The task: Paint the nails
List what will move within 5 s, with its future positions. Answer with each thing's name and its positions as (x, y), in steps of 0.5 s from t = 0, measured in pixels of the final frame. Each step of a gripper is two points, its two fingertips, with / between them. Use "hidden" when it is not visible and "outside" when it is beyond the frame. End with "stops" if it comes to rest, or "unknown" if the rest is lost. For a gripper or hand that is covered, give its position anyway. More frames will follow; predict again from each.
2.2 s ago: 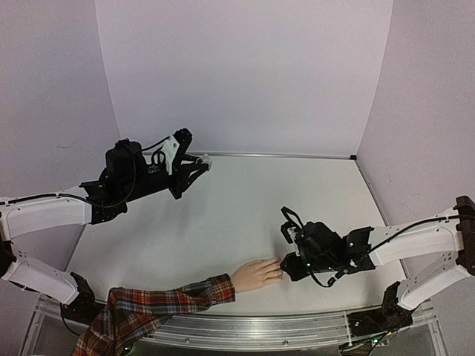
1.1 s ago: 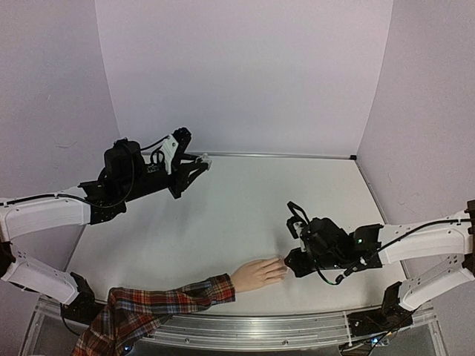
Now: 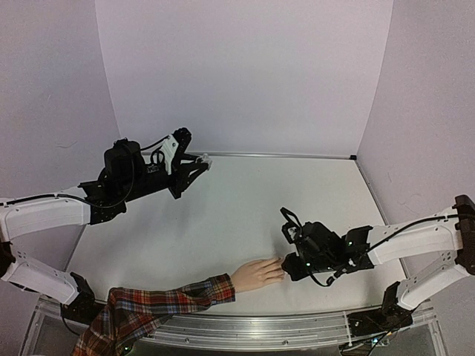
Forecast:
clear nail polish bottle: (205, 161) (208, 167) (211, 177) (218, 195) (222, 206) (222, 206) (222, 205) (221, 204) (221, 204) (217, 200) hidden
white polish cap with brush: (287, 266) (293, 246) (286, 225) (254, 197) (235, 181) (233, 183) (233, 184) (232, 186) (228, 190) (222, 188) hidden
left gripper: (208, 165)/(203, 157) (211, 171)/(205, 163) (214, 181)/(210, 173) (221, 200)/(217, 190) (225, 211)/(222, 200) (225, 211)/(222, 200) (225, 210)/(222, 199) (225, 209)/(221, 198) (224, 208)/(220, 198) (221, 204)/(216, 194) (216, 192)/(210, 184)
right gripper: (282, 268)/(282, 264) (287, 247)/(287, 243) (279, 226)/(279, 222) (245, 200)/(245, 195) (225, 184)/(225, 178) (223, 186)/(223, 181) (223, 187)/(223, 182) (222, 189)/(222, 184) (219, 193)/(219, 188) (214, 190)/(214, 186) (208, 181)/(209, 175)

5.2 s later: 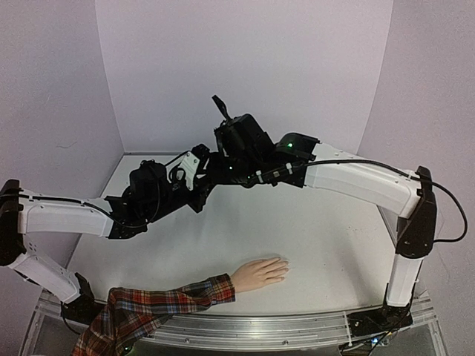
clear nail polish bottle: hidden (223, 191) (227, 203) (229, 208) (229, 208) (229, 200) (217, 170) (216, 174) (222, 189) (223, 193) (223, 193)
white polish cap with brush: hidden (226, 180) (232, 188) (233, 190) (234, 191) (233, 185) hidden (220, 164) (224, 176) stops
left gripper: (215, 184)/(208, 177) (226, 194)/(220, 186) (229, 207)/(224, 196) (229, 211)/(225, 200) (229, 211)/(225, 200) (229, 203)/(225, 193) (222, 172)/(215, 165) (222, 177)/(215, 170) (224, 192)/(219, 182) stops
right gripper: (206, 176)/(207, 170) (235, 176)/(234, 171) (225, 190)/(224, 186) (221, 195)/(220, 191) (223, 196)/(221, 192) (223, 188)/(222, 183) (216, 162)/(217, 156) (214, 170)/(214, 164) (223, 171)/(221, 166) (224, 174)/(222, 168) (223, 177)/(221, 171)

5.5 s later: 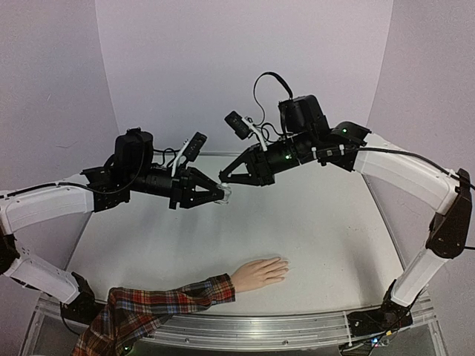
clear nail polish bottle: (223, 194) hidden hidden (220, 174) (226, 196) (226, 195) (225, 185) (222, 184) (219, 183) (221, 198) (221, 195)
white polish cap with brush: (228, 178) hidden hidden (222, 160) (227, 182) (228, 180) (227, 170) (224, 169) (221, 169) (223, 184) (223, 179)
left gripper: (223, 195)/(220, 186) (223, 185)/(218, 178) (221, 171)/(214, 165) (223, 176)/(217, 169) (226, 199)/(223, 188) (226, 197)/(222, 187) (227, 186)/(222, 178) (224, 186)/(219, 177) (221, 185)/(217, 177) (221, 200)/(218, 189) (221, 196)/(218, 186)
right gripper: (221, 180)/(220, 174) (217, 173)/(217, 168) (210, 165)/(212, 159) (228, 170)/(226, 165) (223, 182)/(221, 176) (219, 181)/(217, 176) (219, 172)/(217, 166) (223, 168)/(222, 163) (228, 165)/(226, 160) (220, 176)/(218, 171) (214, 179)/(211, 173)

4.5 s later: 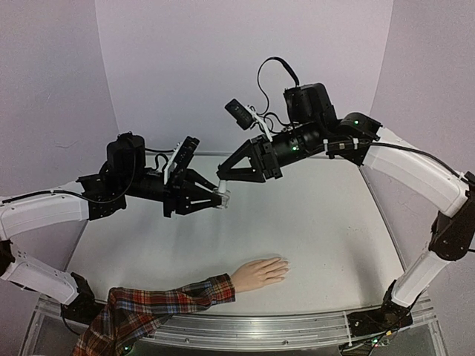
clear nail polish bottle: (221, 199) (221, 195) (217, 169) (209, 179) (215, 195) (219, 195) (215, 181) (212, 189) (216, 200) (218, 185) hidden
white polish cap with brush: (223, 185) (223, 179) hidden (207, 167) (216, 181) (221, 179) hidden (211, 179) (217, 185) hidden hidden
left gripper: (221, 201)/(218, 190) (221, 196)/(217, 186) (222, 169)/(215, 160) (212, 182)/(207, 173) (216, 195)/(211, 186) (220, 195)/(215, 186) (220, 181)/(212, 174) (214, 191)/(209, 182) (217, 202)/(211, 191) (221, 185)/(214, 176) (215, 179)/(209, 172)
right gripper: (220, 177)/(217, 171) (214, 179)/(211, 174) (215, 162)/(217, 156) (204, 176)/(199, 166) (208, 185)/(206, 178) (211, 182)/(209, 177) (210, 174)/(211, 167) (211, 180)/(209, 175) (208, 188)/(206, 183) (212, 175)/(212, 168) (210, 175)/(211, 168)

